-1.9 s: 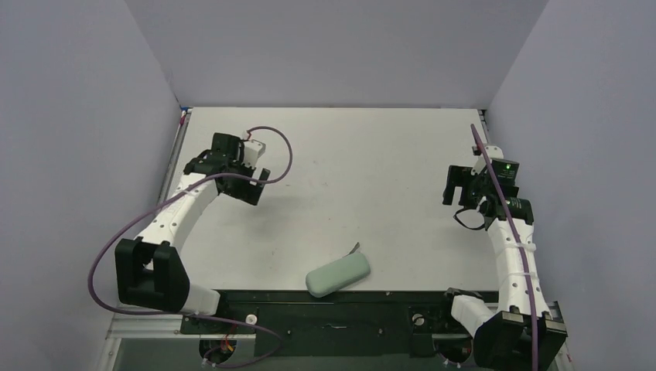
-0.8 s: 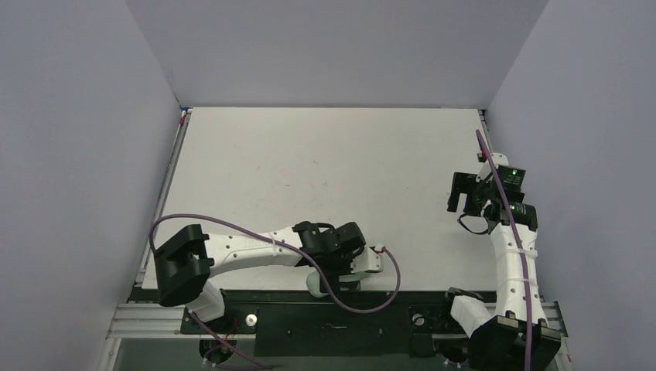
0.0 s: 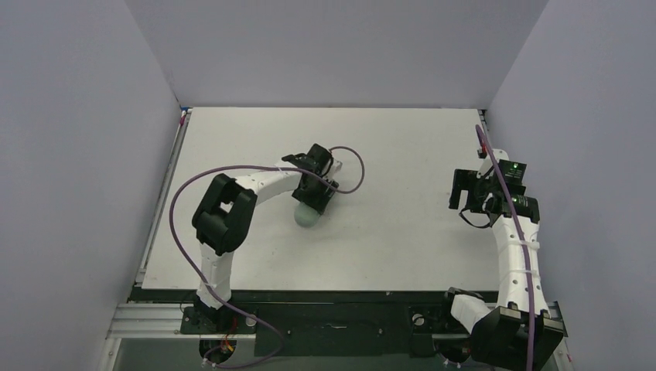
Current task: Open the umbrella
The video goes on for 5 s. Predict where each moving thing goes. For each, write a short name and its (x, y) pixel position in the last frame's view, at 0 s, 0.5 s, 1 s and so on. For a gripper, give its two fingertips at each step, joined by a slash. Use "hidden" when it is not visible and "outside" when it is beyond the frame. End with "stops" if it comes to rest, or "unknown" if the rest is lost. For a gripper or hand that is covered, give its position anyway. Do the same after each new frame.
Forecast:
mint green zippered case: (316, 203) (313, 184) (313, 180) (325, 181) (333, 181) (333, 181) (343, 185) (343, 185) (343, 185) (345, 191) (354, 228)
robot's left gripper: (308, 206)/(321, 213) (304, 185)/(327, 187) (258, 169)/(275, 171) (300, 189)/(311, 192) (315, 195)/(327, 201) (277, 146)/(288, 150) (311, 173)/(319, 178) (336, 226)/(340, 231) (300, 147)/(319, 150) (320, 169)/(335, 166) (338, 213)/(348, 214)
robot's right gripper: (451, 200)/(480, 204) (457, 189)/(487, 192) (442, 182)/(469, 183) (431, 173)/(458, 176) (414, 175)/(440, 172) (390, 177)/(414, 170) (398, 192)/(423, 188) (406, 191)/(430, 189) (399, 188)/(423, 188) (404, 187)/(429, 185) (412, 196)/(437, 190)

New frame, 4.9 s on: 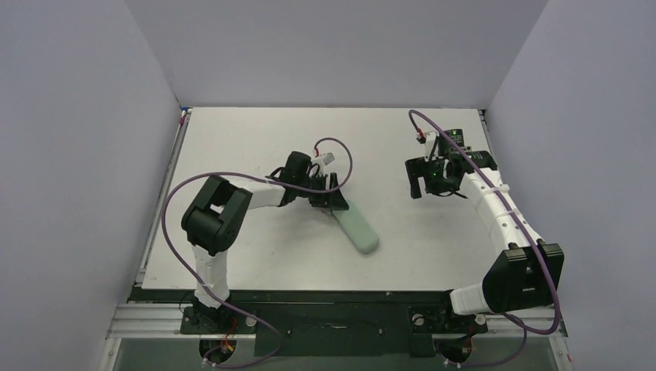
mint green zippered case: (354, 226) (354, 238) (355, 243) (361, 237) (368, 229) stops
robot's left gripper: (337, 207)/(347, 208) (300, 197)/(317, 192) (270, 197)/(289, 190) (262, 193)/(282, 188) (278, 208)/(292, 209) (306, 228)/(314, 232) (332, 228)/(338, 232) (343, 230)/(344, 231) (337, 226)/(337, 226) stops
robot's right gripper: (412, 195)/(437, 190) (378, 226)/(398, 210) (345, 245)/(365, 227) (350, 259)/(372, 243) (366, 235)/(372, 228) (384, 235)/(386, 224) (384, 235)/(384, 224) (384, 235)/(385, 224) (383, 233)/(384, 222) (383, 231)/(381, 220) (383, 223)/(376, 214)

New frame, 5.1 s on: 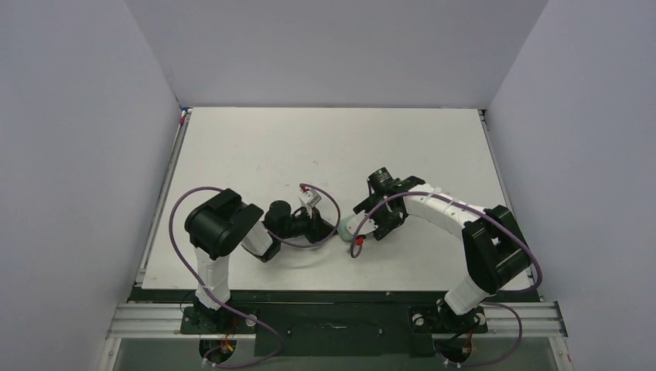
robot's left gripper: (336, 231)/(336, 231) (335, 230)/(335, 230) (345, 238)/(345, 238) (357, 249)/(357, 249) (358, 247)/(358, 247) (350, 239)/(350, 239) (351, 223)/(351, 223) (346, 213)/(346, 213) (341, 224)/(341, 224) (350, 238)/(350, 238) (358, 242)/(358, 242)
robot's right gripper: (384, 224)/(374, 211) (394, 220)/(397, 197) (402, 199)/(426, 201) (374, 216)/(396, 220) (372, 217)/(379, 218) (367, 216)/(375, 217) (365, 219)/(373, 218) (367, 231)/(374, 228) (367, 221)/(375, 214) (393, 202)/(411, 200) (369, 212)/(388, 219)

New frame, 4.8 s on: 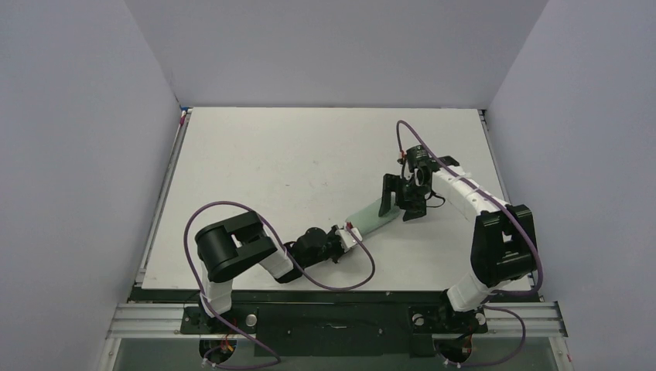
mint green zippered case: (373, 218) (370, 218) (371, 214) (368, 215) (365, 222) (365, 226) (362, 226) (357, 225) (356, 225) (353, 225) (345, 224)
robot's left gripper: (355, 241)/(355, 241) (360, 242)/(360, 242) (349, 236)/(349, 236) (345, 229)/(345, 229) (349, 218)/(349, 218) (334, 208)/(345, 221) (301, 181)/(322, 197) (299, 194)/(319, 200) (335, 197)/(359, 208) (345, 208)/(369, 224) (326, 201)/(350, 216)
robot's right gripper: (380, 215)/(400, 220) (365, 211)/(383, 219) (371, 210)/(380, 213) (369, 212)/(377, 212) (365, 225)/(371, 223) (366, 225)/(378, 222) (354, 219)/(364, 219) (331, 213)/(339, 213) (385, 205)/(390, 207) (371, 222)/(375, 223) (363, 218)/(366, 219)

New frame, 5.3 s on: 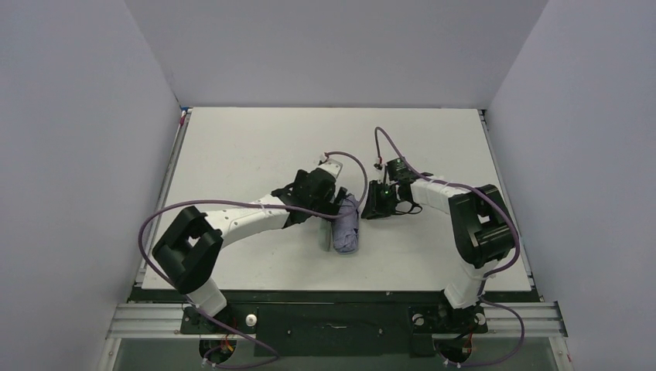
mint green zippered case: (338, 223) (327, 224) (334, 228) (333, 228) (330, 224) (309, 216) (257, 215) (197, 218) stops
lavender folding umbrella: (346, 223) (339, 222) (347, 229) (347, 228) (347, 218) (359, 191) (371, 180) (381, 176) (383, 177) (377, 160) (362, 150)
robot's left gripper: (305, 198)/(331, 209) (307, 217)/(309, 218) (315, 218)/(316, 218) (313, 219)/(313, 219) (309, 217)/(310, 217) (290, 208)/(290, 208) (242, 203)/(243, 203) (174, 211)/(177, 211) (162, 201)/(188, 206) (176, 130)/(206, 133) (307, 123)/(315, 137)
robot's right gripper: (362, 218)/(365, 218) (356, 211)/(368, 211) (340, 220)/(358, 215) (341, 226)/(350, 224) (349, 215)/(350, 215) (359, 182)/(361, 182) (379, 175)/(381, 175) (383, 174)/(384, 174) (384, 176)/(386, 176) (381, 156)/(383, 156) (356, 149)/(357, 148)

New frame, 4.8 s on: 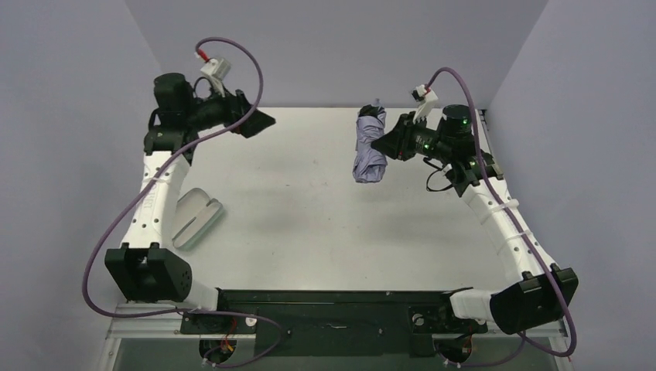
lavender folding umbrella: (370, 145) (351, 159) (351, 159) (348, 155) (350, 153) (351, 151) (360, 152) (365, 159) (358, 165) (357, 163) (352, 154)
robot's left gripper: (257, 109)/(274, 119) (330, 127)/(335, 145) (335, 139)/(337, 159) (341, 143)/(340, 163) (340, 143)/(340, 144) (340, 141)/(340, 142) (335, 125)/(334, 143) (324, 105)/(328, 129) (348, 130)/(349, 143) (345, 134)/(345, 134) (308, 83)/(308, 83)
robot's right gripper: (372, 144)/(373, 144) (351, 162)/(353, 160) (353, 163)/(355, 161) (348, 161)/(350, 158) (342, 166)/(360, 141) (337, 165)/(352, 143) (339, 161)/(343, 153) (362, 167)/(368, 157) (358, 173)/(363, 162) (357, 172)/(363, 161) (366, 174)/(372, 165)

